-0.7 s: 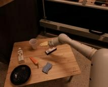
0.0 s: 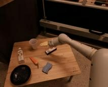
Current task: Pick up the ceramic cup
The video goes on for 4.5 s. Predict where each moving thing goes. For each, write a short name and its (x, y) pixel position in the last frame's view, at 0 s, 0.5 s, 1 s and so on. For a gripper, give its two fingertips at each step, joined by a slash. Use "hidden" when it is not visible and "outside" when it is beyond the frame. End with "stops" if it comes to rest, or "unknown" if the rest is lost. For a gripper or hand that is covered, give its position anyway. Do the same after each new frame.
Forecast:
translucent white cup: (33, 44) (33, 44) (33, 44) (33, 44) (33, 44) (33, 44) (33, 44) (33, 44) (33, 43) (34, 41)
robot gripper: (40, 45)/(40, 46) (40, 43)/(40, 44) (40, 41)/(41, 42) (39, 38)/(39, 40) (36, 36)/(37, 38) (34, 38)/(38, 43) (33, 40)/(38, 44) (34, 42)/(37, 44) (35, 42)/(36, 43) (36, 39)/(37, 40)

